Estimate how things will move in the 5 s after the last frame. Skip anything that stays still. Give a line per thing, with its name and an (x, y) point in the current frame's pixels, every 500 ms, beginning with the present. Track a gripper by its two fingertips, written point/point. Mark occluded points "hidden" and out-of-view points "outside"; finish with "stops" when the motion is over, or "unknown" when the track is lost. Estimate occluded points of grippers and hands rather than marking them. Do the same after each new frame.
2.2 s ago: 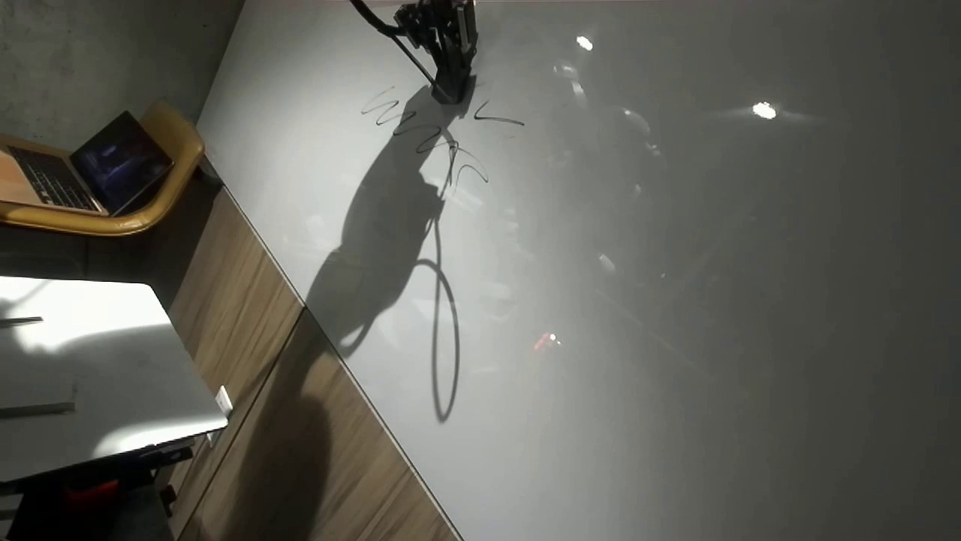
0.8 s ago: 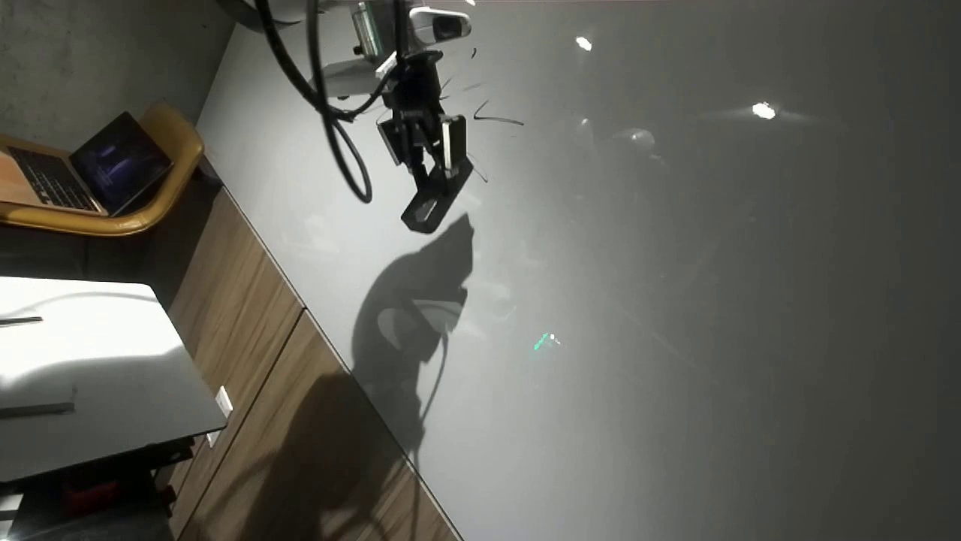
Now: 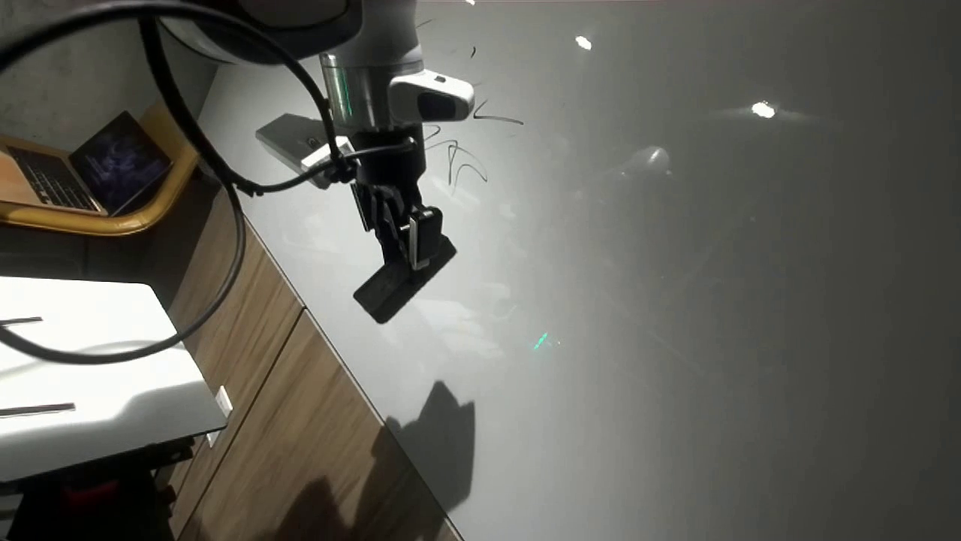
black whiteboard eraser: (405, 278) (403, 188) (417, 176) (433, 170) (449, 164) (412, 111) (382, 94) (343, 84) (345, 85) (352, 105) (370, 129)
gripper: (417, 283)/(394, 267) (410, 190)/(389, 177) (452, 168)/(432, 157) (473, 179)/(454, 168) (457, 168)/(440, 157) (417, 110)/(401, 98) (398, 100)/(383, 88) (348, 89)/(332, 75) (350, 86)/(333, 75) (362, 107)/(345, 97) (373, 137)/(356, 128)

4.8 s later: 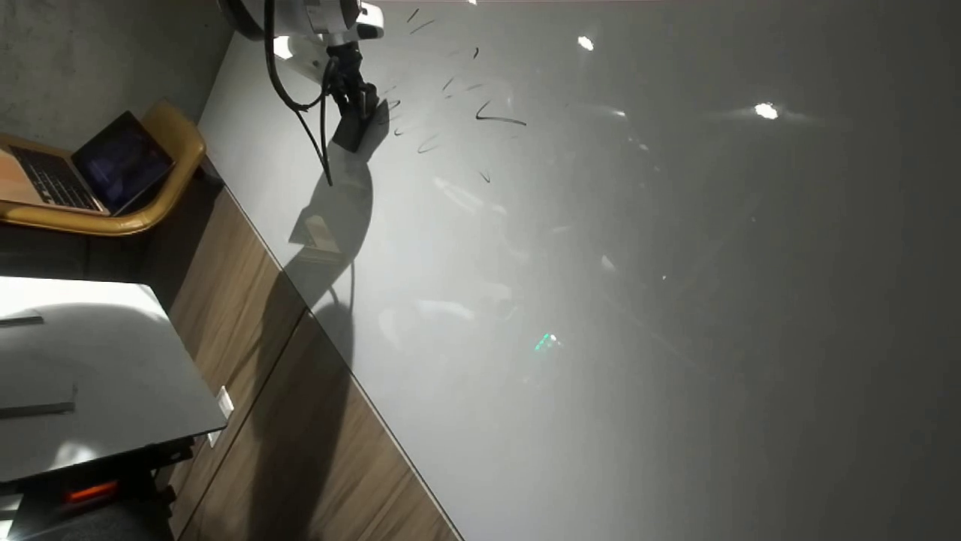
black whiteboard eraser: (356, 122) (391, 140) (427, 158) (449, 167) (410, 110) (371, 72) (370, 79) (399, 99) (454, 135) (509, 171) (500, 125)
gripper: (365, 124)/(347, 115) (397, 152)/(380, 144) (446, 170)/(428, 163) (457, 169)/(439, 162) (418, 110)/(401, 105) (378, 73)/(363, 66) (376, 78)/(359, 71) (408, 100)/(391, 94) (474, 152)/(454, 148) (542, 192)/(518, 186) (505, 126)/(485, 119)

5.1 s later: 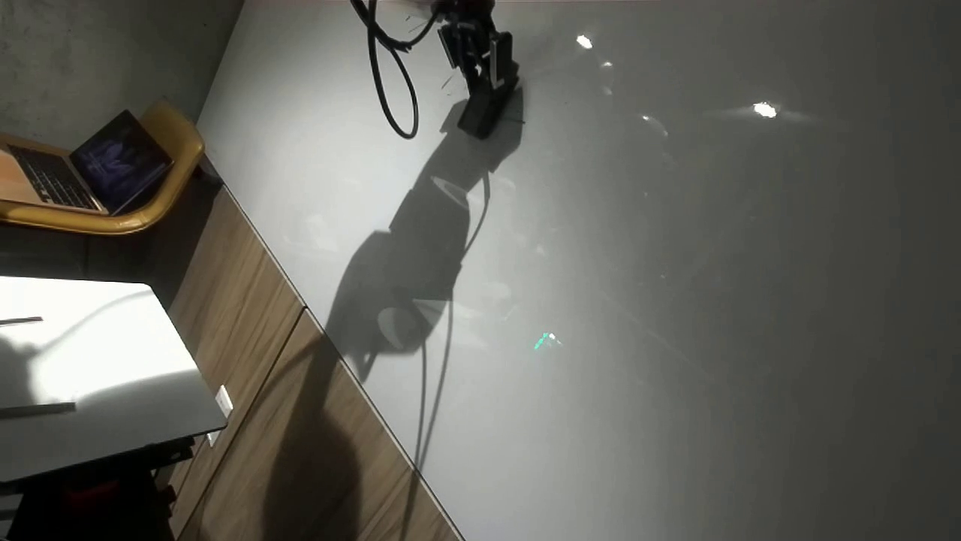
black whiteboard eraser: (490, 102) (451, 50) (458, 56) (491, 115) (480, 118) (443, 88) (411, 56) (407, 21) (410, 8) hidden hidden
gripper: (496, 101)/(477, 94) (459, 48)/(441, 40) (467, 58)/(448, 50) (495, 114)/(475, 107) (534, 176)/(512, 168) (462, 120)/(443, 112) (418, 55)/(399, 47) (421, 16)/(400, 9) (426, 6)/outside (430, 16)/(408, 9) (402, 0)/outside

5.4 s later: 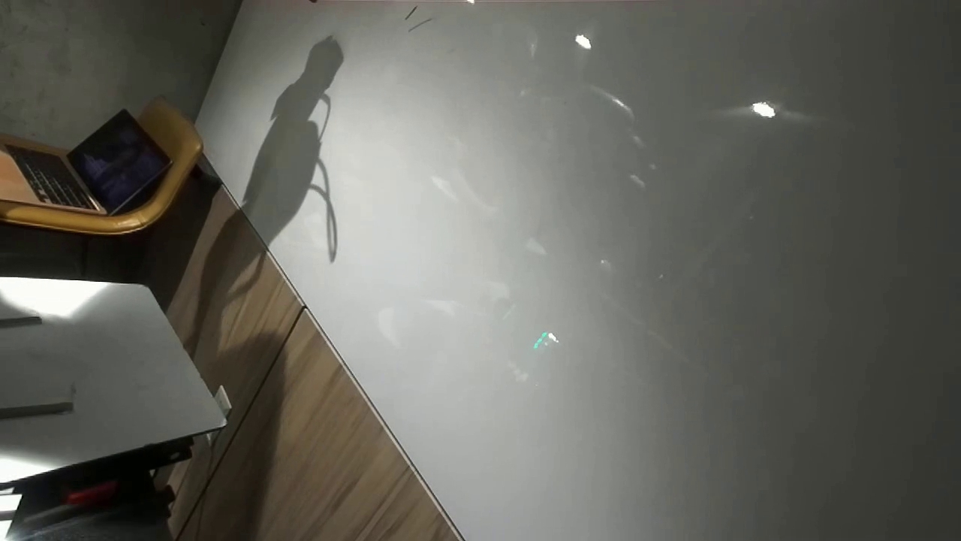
black whiteboard eraser: hidden (321, 3) (362, 6) (388, 4) (400, 2) (429, 14) (464, 44) (464, 129) (367, 181) (262, 230) (158, 280)
gripper: outside outside (392, 0)/outside outside outside (441, 9)/(424, 8) (475, 44)/(457, 42) (481, 129)/(461, 125) (372, 177)/(351, 169) (245, 254)/(223, 242) (180, 281)/(159, 265)

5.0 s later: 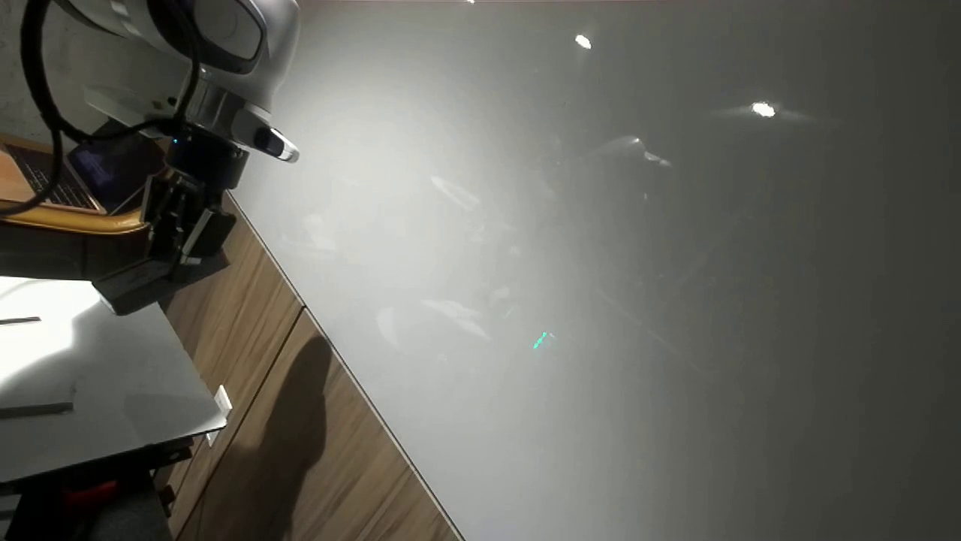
black whiteboard eraser: (158, 280) (134, 302) (127, 317) (141, 317) (150, 320) (153, 327) (161, 337) (161, 342) (155, 343) (148, 344) (157, 341)
gripper: (180, 281)/(159, 265) (152, 302)/(131, 285) (142, 322)/(123, 304) (159, 318)/(141, 301) (168, 326)/(150, 308) (171, 352)/(143, 319) (173, 362)/(149, 331) (172, 354)/(156, 335) (163, 358)/(147, 338) (148, 361)/(132, 340) (164, 356)/(148, 336)

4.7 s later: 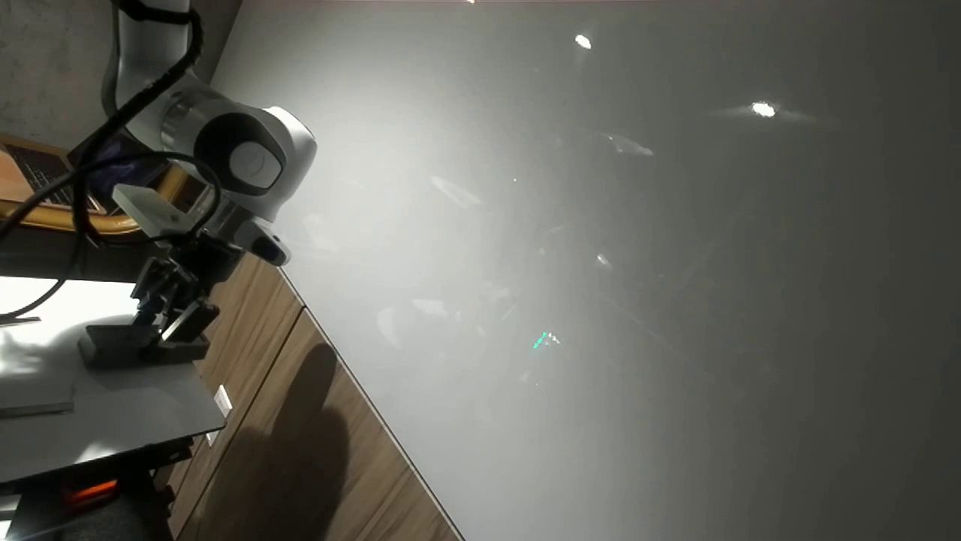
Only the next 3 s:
gripper: (151, 360)/(135, 339) (169, 355)/(153, 335) (165, 359)/(149, 338) (177, 365)/(151, 330) (212, 327)/(180, 294) (246, 234)/(203, 197) (236, 218)/(191, 180)

